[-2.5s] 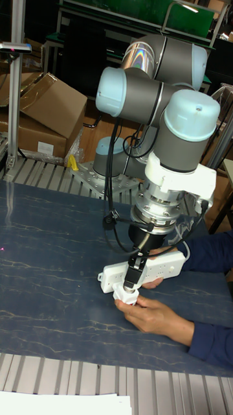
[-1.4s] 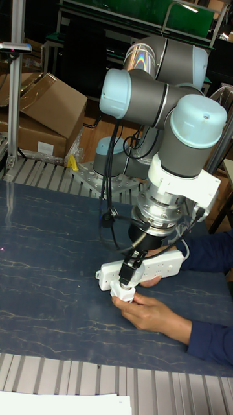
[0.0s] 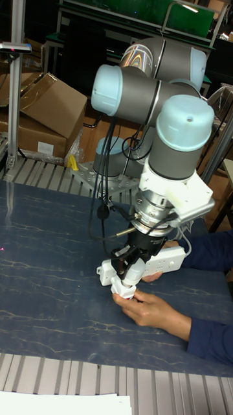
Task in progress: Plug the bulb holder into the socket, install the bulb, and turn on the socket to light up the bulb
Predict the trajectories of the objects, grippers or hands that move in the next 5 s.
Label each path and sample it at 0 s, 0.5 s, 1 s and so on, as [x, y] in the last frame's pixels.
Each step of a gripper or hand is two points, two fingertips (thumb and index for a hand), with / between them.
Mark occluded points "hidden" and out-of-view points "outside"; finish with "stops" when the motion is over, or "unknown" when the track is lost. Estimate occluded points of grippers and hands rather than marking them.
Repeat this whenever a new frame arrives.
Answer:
white light bulb: [134, 272] [133, 271] [132, 270] [131, 271] [131, 271] [132, 271] [132, 272] [132, 273] [134, 275] [135, 276] [134, 277]
white power strip: [142, 266] [144, 265] [146, 264] [146, 263] [146, 263] [145, 263] [145, 264] [146, 265] [144, 266] [143, 268] [143, 268]
black two-finger gripper: [122, 279]/[142, 270] [120, 276]/[141, 271] [119, 274]/[141, 272] [118, 273]/[141, 274] [118, 272]/[142, 276] [118, 272]/[142, 277] [119, 273]/[143, 277] [119, 275]/[146, 279] [119, 277]/[147, 280] [120, 279]/[149, 281] [120, 280]/[148, 280]
human hand on the right: [149, 252]/[143, 279] [151, 251]/[145, 278] [153, 249]/[146, 277] [153, 249]/[147, 276] [153, 249]/[147, 276] [152, 249]/[147, 277] [152, 250]/[147, 277] [153, 251]/[148, 278] [152, 252]/[147, 280] [150, 254]/[146, 282] [150, 254]/[145, 282]

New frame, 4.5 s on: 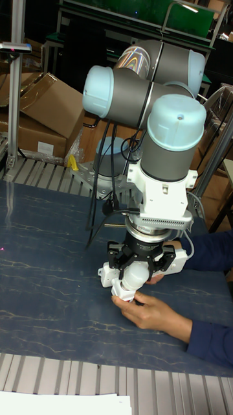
white bulb holder with red switch: [123, 291] [123, 292] [123, 293] [123, 294] [124, 294] [125, 294] [126, 294] [127, 295] [128, 294] [130, 293] [129, 293]
black two-finger gripper: [120, 279]/[149, 281] [120, 280]/[148, 280] [120, 281]/[147, 278] [120, 284]/[146, 277] [120, 286]/[144, 275] [120, 288]/[142, 274] [124, 289]/[141, 273] [130, 290]/[140, 273] [132, 289]/[139, 272] [131, 286]/[138, 271] [129, 285]/[137, 271]
human hand on the left: [135, 295]/[112, 298] [135, 295]/[112, 298] [134, 296]/[112, 299] [135, 296]/[113, 300] [136, 295]/[114, 301] [137, 295]/[116, 302] [138, 295]/[117, 301] [139, 295]/[118, 301] [140, 295]/[119, 301] stops

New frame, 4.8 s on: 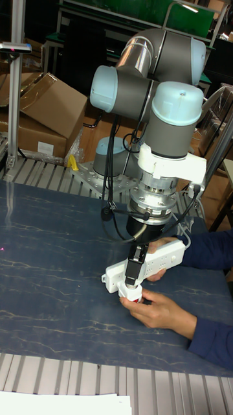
white bulb holder with red switch: [130, 292] [128, 293] [127, 293] [126, 293] [125, 292] [124, 291] [123, 291] [123, 290] [123, 290] [124, 289] [124, 287]
black two-finger gripper: [130, 284]/[137, 270] [128, 285]/[136, 271] [127, 285]/[136, 272] [126, 285]/[136, 272] [125, 284]/[137, 272] [123, 284]/[137, 272] [122, 283]/[137, 272] [122, 282]/[138, 271] [121, 280]/[139, 270] [121, 279]/[140, 269] [121, 277]/[141, 268]
human hand on the left: [142, 292]/[121, 299] [139, 296]/[118, 300] [138, 297]/[117, 299] [137, 297]/[116, 298] [136, 298]/[115, 297] [135, 298]/[114, 297] [134, 297]/[113, 297] [134, 296]/[114, 296] [134, 295]/[114, 295] [134, 294]/[114, 295] [135, 293]/[115, 293]
human hand on the right: [150, 251]/[147, 279] [151, 254]/[146, 281] [152, 255]/[145, 282] [152, 256]/[144, 282] [152, 256]/[143, 283] [152, 257]/[142, 283] [151, 257]/[142, 283] [151, 256]/[142, 282] [151, 256]/[141, 281] [150, 255]/[141, 281] [150, 254]/[141, 280]

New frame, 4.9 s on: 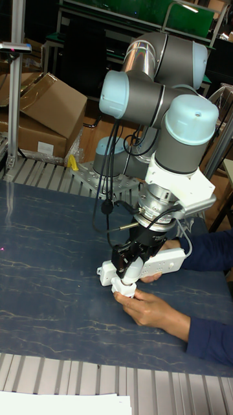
black two-finger gripper: [121, 278]/[141, 268] [120, 275]/[141, 267] [120, 274]/[141, 268] [119, 271]/[141, 269] [119, 269]/[141, 269] [119, 269]/[142, 271] [120, 271]/[150, 273] [122, 274]/[160, 275] [121, 278]/[159, 274] [121, 283]/[155, 272] [127, 287]/[153, 271]
human hand on the right: [150, 254]/[141, 280] [150, 253]/[142, 279] [151, 252]/[142, 279] [151, 252]/[143, 279] [151, 252]/[143, 279] [151, 253]/[143, 280] [151, 253]/[143, 280] [151, 254]/[143, 281] [150, 254]/[143, 281] [149, 254]/[142, 281] [144, 254]/[143, 281]

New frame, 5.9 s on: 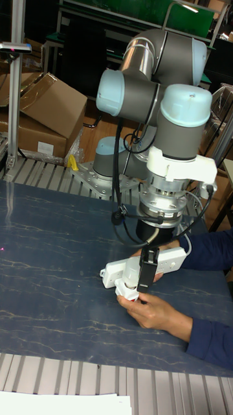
white light bulb: [133, 273] [133, 272] [134, 272] [133, 271] [132, 271] [132, 272] [133, 271] [133, 271] [133, 269] [133, 267] [133, 264]
white bulb holder with red switch: [127, 291] [127, 291] [128, 291] [127, 290] [126, 290] [126, 290] [125, 289] [124, 289] [125, 287] [125, 285] [126, 283]
black two-finger gripper: [142, 292]/[149, 269] [138, 288]/[144, 269] [133, 284]/[137, 269] [132, 283]/[135, 269] [131, 283]/[135, 269] [128, 283]/[136, 269] [126, 281]/[137, 269] [123, 280]/[139, 269] [122, 276]/[140, 269] [121, 272]/[142, 268] [120, 268]/[143, 268]
human hand on the left: [139, 296]/[118, 297] [139, 296]/[118, 297] [139, 295]/[118, 297] [138, 294]/[118, 296] [138, 294]/[117, 296] [137, 295]/[116, 296] [136, 294]/[115, 295] [135, 294]/[114, 295] [135, 292]/[115, 293] [136, 290]/[116, 291] [137, 288]/[117, 289]
human hand on the right: [133, 256]/[145, 280] [140, 255]/[144, 280] [150, 254]/[144, 280] [151, 254]/[143, 280] [151, 254]/[142, 281] [151, 254]/[142, 281] [150, 254]/[141, 281] [150, 254]/[141, 281] [150, 253]/[142, 279] [151, 251]/[142, 278] [151, 249]/[143, 276]

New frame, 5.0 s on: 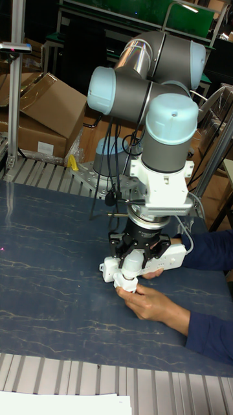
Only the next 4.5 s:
white light bulb: [133, 264] [132, 266] [132, 268] [131, 270] [133, 271] [134, 272] [134, 272] [133, 271] [134, 271] [135, 270]
white bulb holder with red switch: [126, 283] [125, 284] [125, 285] [124, 287] [125, 288] [126, 289] [127, 289] [127, 288] stops
white power strip: [144, 263] [144, 265] [145, 267] [145, 268] [144, 269] [142, 268] [142, 267] [145, 268] stops
black two-finger gripper: [120, 268]/[143, 268] [116, 271]/[145, 268] [113, 273]/[146, 268] [110, 275]/[147, 268] [117, 278]/[149, 265] [126, 281]/[148, 264] [133, 283]/[146, 263] [136, 285]/[143, 264] [135, 283]/[139, 266] [133, 282]/[137, 267]
human hand on the left: [137, 288]/[117, 289] [136, 290]/[116, 290] [135, 291]/[115, 291] [135, 292]/[114, 292] [136, 292]/[115, 293] [137, 292]/[117, 294] [138, 292]/[118, 294] [138, 292]/[117, 293] [139, 292]/[118, 292] [139, 291]/[119, 291]
human hand on the right: [151, 249]/[143, 276] [152, 251]/[143, 278] [152, 252]/[143, 280] [152, 253]/[143, 282] [150, 254]/[140, 284] [149, 253]/[140, 282] [149, 252]/[141, 281] [153, 254]/[142, 282] stops

